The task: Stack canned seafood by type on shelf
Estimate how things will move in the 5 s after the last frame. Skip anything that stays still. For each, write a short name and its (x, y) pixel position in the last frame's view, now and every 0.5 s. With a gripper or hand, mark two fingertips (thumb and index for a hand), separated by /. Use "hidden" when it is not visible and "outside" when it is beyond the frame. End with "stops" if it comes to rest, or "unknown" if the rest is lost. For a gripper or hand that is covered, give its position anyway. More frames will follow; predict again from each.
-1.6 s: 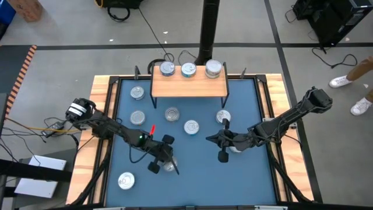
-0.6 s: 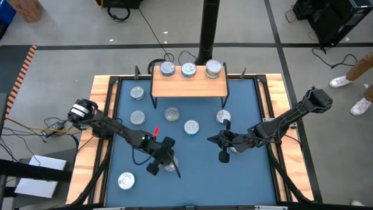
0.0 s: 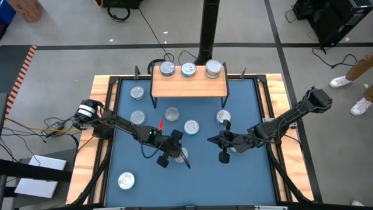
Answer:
silver can with light blue label: (181, 155) (181, 153) (181, 152) (182, 152) (182, 150) (183, 149) (186, 150) (190, 150) (192, 151) (192, 149) (189, 143)
robot's left gripper: (180, 153)/(180, 153) (177, 154)/(177, 154) (177, 155)/(174, 158) (177, 152)/(174, 156) (177, 154)/(177, 154) (180, 156)/(180, 156) (183, 156)/(183, 156) (187, 155)/(187, 155) (188, 156)/(188, 156) (191, 155)/(189, 161) (186, 145)/(185, 153)
robot's right gripper: (208, 140)/(208, 140) (208, 140)/(208, 140) (208, 140)/(208, 140) (208, 140)/(209, 140) (209, 141)/(209, 141) (203, 153)/(203, 147) (195, 158)/(195, 150) (195, 156)/(193, 148) (195, 154)/(194, 149) (195, 154)/(194, 150) (194, 150)/(194, 147)

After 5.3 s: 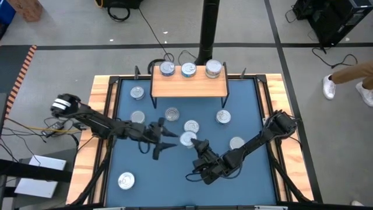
silver can with light blue label: (188, 139) (186, 119) (185, 93) (186, 73) (186, 68) stops
human hand: outside outside outside outside outside (215, 209)/(219, 204) (216, 205)/(219, 199) (215, 204)/(218, 196) (216, 206)/(216, 189) (217, 206)/(218, 188) (216, 205)/(221, 188)
robot's left gripper: (178, 137)/(177, 145) (173, 132)/(173, 140) (173, 128)/(173, 136) stops
robot's right gripper: (192, 142)/(191, 139) (190, 121)/(190, 118) (187, 96)/(187, 92) (190, 76)/(189, 72) (189, 70)/(189, 66) (190, 68)/(190, 63) (191, 69)/(192, 64) (191, 69)/(191, 64) (192, 73)/(193, 63) (192, 73)/(194, 62) (193, 72)/(196, 62)

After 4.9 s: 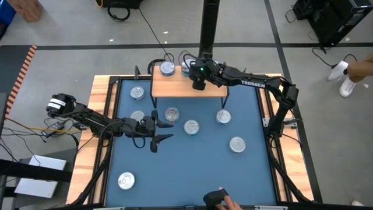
robot's left gripper: (173, 127)/(173, 135) (173, 127)/(173, 135) (173, 127)/(173, 135) (173, 134)/(173, 137) (172, 135)/(172, 135) (150, 120)/(150, 121) (141, 110)/(141, 110) (138, 101)/(138, 101) (137, 92)/(137, 92) (137, 93)/(137, 93) (136, 98)/(136, 98)
robot's right gripper: (193, 73)/(196, 62) (192, 73)/(195, 63) (194, 75)/(194, 72) (191, 93)/(191, 93) (201, 113)/(201, 113) (205, 125)/(205, 125) stops

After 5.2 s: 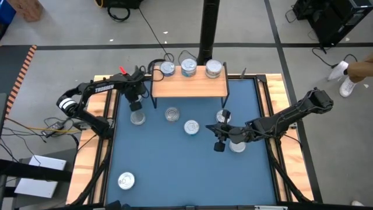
silver can with dark blue label: (136, 96) (137, 103) (137, 107) (139, 114) (142, 122) hidden (161, 143) (171, 146) (181, 149) stops
plain silver can: (138, 118) (138, 118) (138, 120) (139, 126) (139, 134) hidden (138, 142) stops
robot's left gripper: (135, 101)/(135, 101) (136, 105)/(136, 105) (137, 108)/(137, 108) (138, 116)/(138, 116) (142, 123)/(142, 123) (148, 135)/(148, 135) (157, 145)/(157, 145) (169, 148)/(169, 148) (179, 151)/(179, 151) (176, 156)/(175, 158) (178, 154)/(175, 159)
robot's right gripper: (206, 127)/(206, 127) (206, 128)/(206, 128) (206, 128)/(206, 128) (206, 128)/(206, 128) (206, 128)/(206, 128) (206, 128)/(206, 128) (206, 129)/(206, 129) (206, 133)/(206, 133) (206, 134)/(206, 134) (207, 134)/(207, 134) (204, 139)/(204, 139)

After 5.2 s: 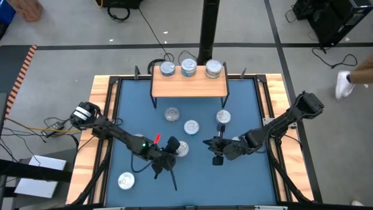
silver can with dark blue label: (181, 149) (182, 147) (181, 147) (182, 148) (184, 149) (188, 150) (190, 150) (192, 149) (194, 149) stops
robot's left gripper: (179, 154)/(175, 158) (178, 149)/(176, 152) (178, 153)/(178, 154) (180, 155)/(180, 155) (182, 155)/(182, 155) (186, 157)/(186, 157) (188, 156)/(188, 156) (190, 154)/(190, 154) (193, 153)/(193, 153) stops
robot's right gripper: (203, 142)/(203, 142) (202, 144)/(202, 144) (202, 144)/(202, 143) (203, 148)/(203, 145) (202, 151)/(203, 145) (202, 152)/(202, 143) (202, 153)/(202, 143) (203, 154)/(202, 143) (201, 156)/(200, 146) (200, 157)/(199, 147) (199, 156)/(197, 148)

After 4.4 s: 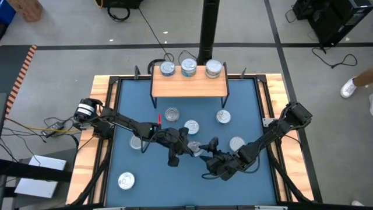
silver can with dark blue label: (195, 149) (196, 148) (196, 148) (196, 147) (193, 142) (189, 138) (188, 139) (186, 138) (181, 126) (175, 107) (170, 82)
robot's left gripper: (193, 154)/(193, 154) (194, 155)/(194, 155) (194, 155)/(194, 156) (194, 144)/(192, 151) (187, 136)/(186, 146) (184, 135)/(184, 145) (184, 135)/(184, 145) (184, 137)/(184, 144) (181, 128)/(181, 134) (175, 109)/(176, 115) (166, 74)/(168, 80)
robot's right gripper: (200, 156)/(199, 147) (199, 157)/(197, 148) (198, 155)/(198, 150) (198, 151)/(198, 146) (192, 141)/(193, 135) (190, 143)/(190, 137) (188, 144)/(189, 138) (188, 144)/(188, 138) (189, 143)/(192, 132) (192, 143)/(193, 141) (195, 140)/(195, 140)

